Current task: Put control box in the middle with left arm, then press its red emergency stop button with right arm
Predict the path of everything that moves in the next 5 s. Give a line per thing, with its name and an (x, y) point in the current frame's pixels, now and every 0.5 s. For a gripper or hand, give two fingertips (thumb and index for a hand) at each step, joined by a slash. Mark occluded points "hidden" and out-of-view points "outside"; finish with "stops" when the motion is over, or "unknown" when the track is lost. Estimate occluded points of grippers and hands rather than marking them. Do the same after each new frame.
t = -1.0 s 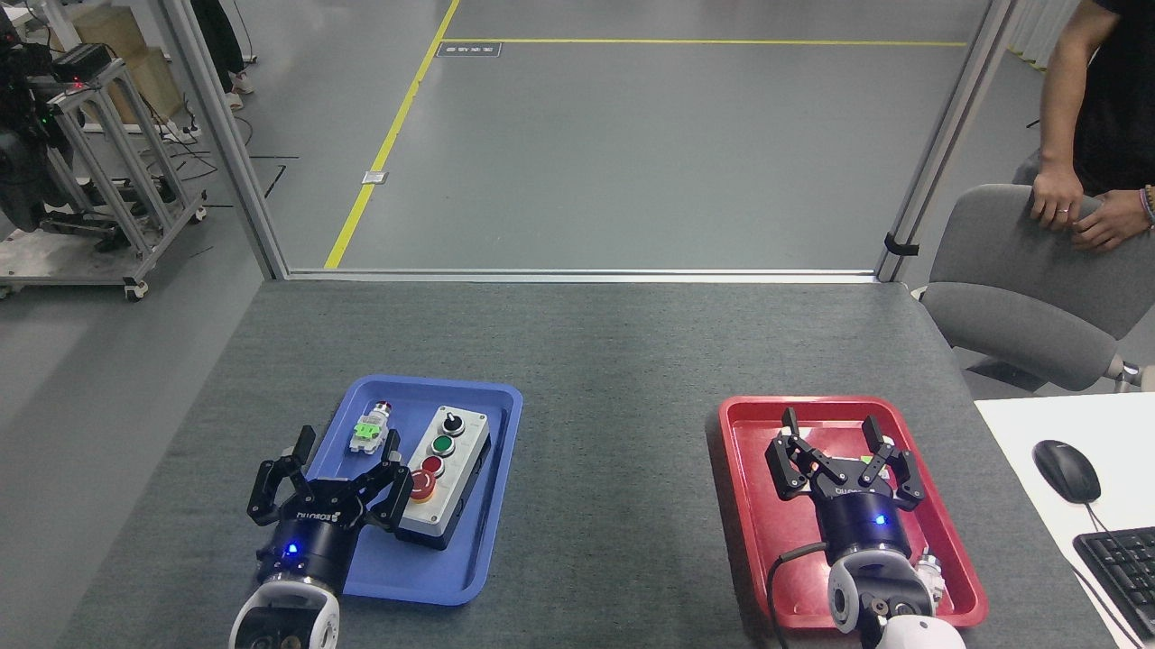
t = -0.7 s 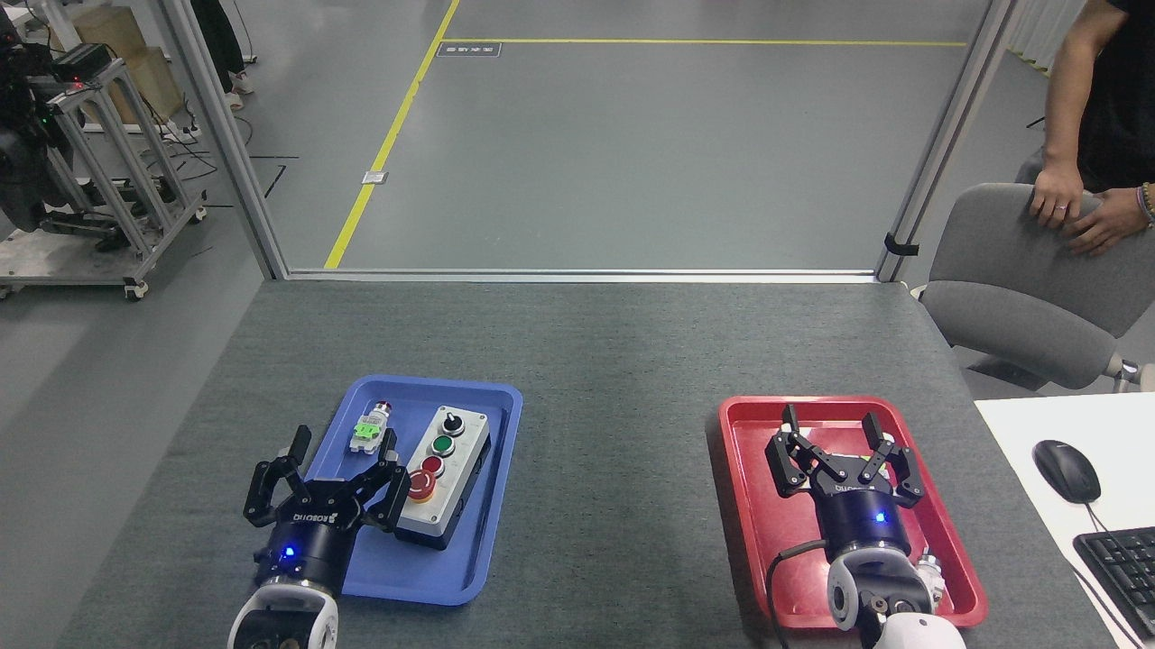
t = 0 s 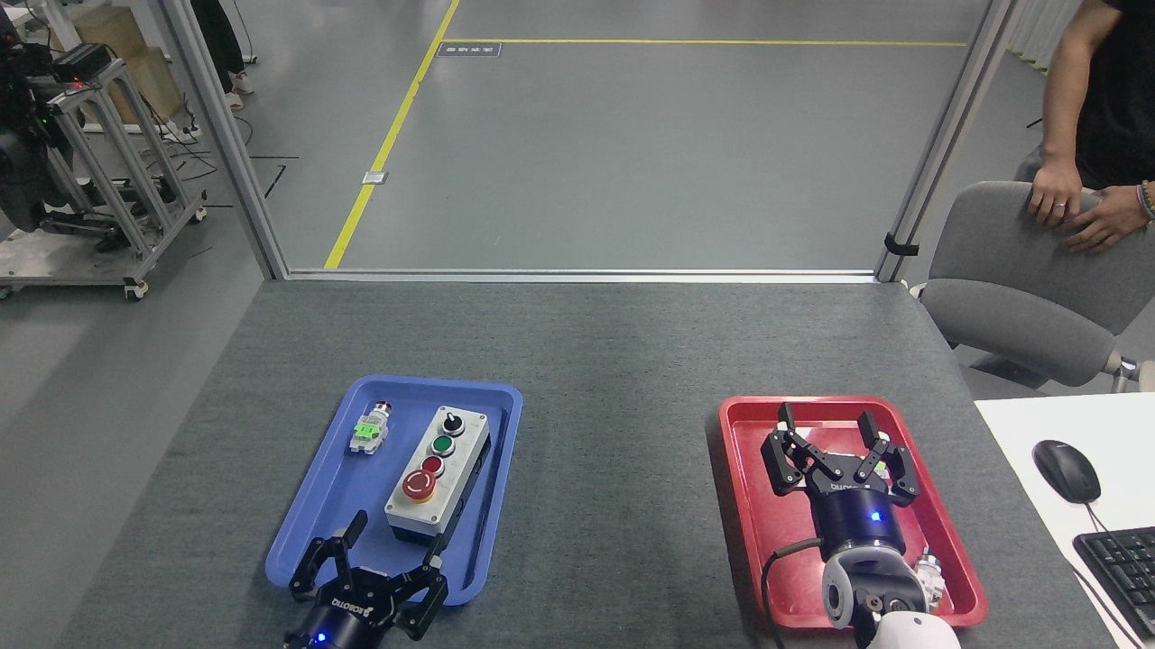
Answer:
grey control box with buttons: (442, 476) (442, 476) (440, 472) (449, 471) (451, 469) (450, 449) (464, 401) (554, 425) (625, 484) (642, 505) (641, 510)
grey office chair: (1043, 308) (1041, 305) (1036, 296) (1036, 290) (1028, 283) (1026, 279) (1023, 276) (1023, 278) (1025, 283) stops
left robot hand: (440, 539)/(361, 514) (442, 525)/(368, 501) (453, 512)/(382, 489) (475, 508)/(404, 483) (480, 504)/(410, 481) (470, 482)/(398, 474) (486, 437)/(409, 434) (576, 469)/(499, 451) (647, 534)/(571, 500) (664, 540)/(583, 504) (566, 524)/(492, 487)
right robot hand: (787, 406)/(866, 415) (785, 406)/(864, 415) (785, 406)/(864, 415) (785, 406)/(864, 415) (785, 405)/(865, 414) (785, 404)/(866, 413) (785, 403)/(866, 412) (786, 403)/(867, 412) (787, 404)/(868, 413) (795, 398)/(876, 407) (816, 384)/(895, 398)
human hand on the left: (1077, 211)/(1061, 227) (1079, 206)/(1059, 222) (1063, 186)/(1045, 202) (1060, 173)/(1046, 186) (1053, 160)/(1040, 173) (1044, 156)/(1028, 174) (1036, 153)/(1025, 169) (1030, 152)/(1020, 168) (1022, 157)/(1013, 173) (1029, 162)/(1020, 179) (1033, 165)/(1023, 181)
human hand on the right: (1068, 224)/(1065, 245) (1068, 218)/(1065, 242) (1052, 206)/(1050, 225) (1065, 198)/(1063, 217) (1055, 191)/(1062, 207) (1050, 188)/(1059, 205) (1044, 182)/(1053, 201) (1040, 178)/(1048, 194) (1038, 173)/(1043, 186) (1045, 177)/(1049, 191) (1051, 182)/(1055, 197)
robot's left gripper: (364, 510)/(434, 529) (372, 499)/(437, 517) (386, 486)/(451, 501) (414, 479)/(477, 494) (415, 476)/(477, 489) (441, 471)/(441, 471) (446, 410)/(446, 410) (570, 443)/(570, 443) (618, 496)/(618, 496) (604, 495)/(666, 531) (491, 484)/(559, 514)
robot's right gripper: (858, 412)/(784, 406) (857, 409)/(783, 404) (858, 410)/(783, 404) (858, 410)/(784, 404) (858, 409)/(784, 404) (858, 409)/(784, 404) (858, 409)/(783, 403) (859, 408)/(785, 402) (861, 408)/(786, 402) (869, 404)/(794, 397) (891, 392)/(819, 383)

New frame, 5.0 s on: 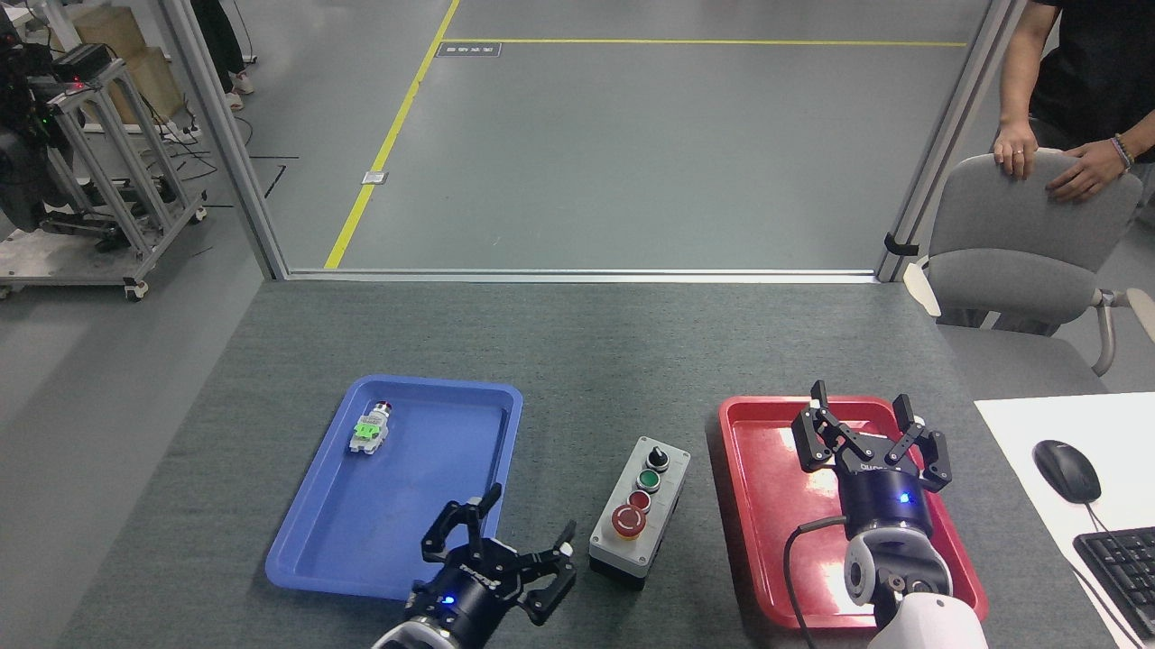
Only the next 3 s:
grey office chair: (1030, 290) (1029, 288) (1009, 284) (993, 281) stops
left robot hand: (570, 526)/(496, 489) (416, 431)/(340, 429) (385, 409)/(305, 416) (375, 409)/(289, 414) (356, 414)/(279, 422) (359, 434)/(281, 439) (359, 438)/(281, 443)
right robot hand: (819, 384)/(901, 398) (699, 388)/(726, 379) (617, 487)/(617, 455) (608, 504)/(608, 471) (636, 475)/(647, 450) (742, 412)/(798, 416) (780, 440)/(859, 447)
human hand on the left: (1032, 166)/(1023, 182) (1039, 146)/(1014, 146) (1023, 139)/(1000, 141) outside outside outside outside
human hand on the right: (1050, 182)/(1054, 197) (1086, 195)/(1090, 209) (1051, 177)/(1041, 184) (1000, 156)/(971, 136) (998, 157)/(979, 154) (1047, 294)/(1039, 305) (1103, 434)/(1088, 443)
robot's left gripper: (496, 485)/(564, 516) (341, 426)/(410, 425) (301, 410)/(371, 403) (290, 411)/(361, 404) (278, 414)/(349, 405) (284, 442)/(354, 433) (284, 442)/(354, 434)
robot's right gripper: (892, 393)/(819, 383) (701, 385)/(701, 385) (608, 457)/(608, 457) (603, 482)/(603, 482) (674, 438)/(613, 463) (823, 395)/(758, 389) (851, 475)/(772, 471)

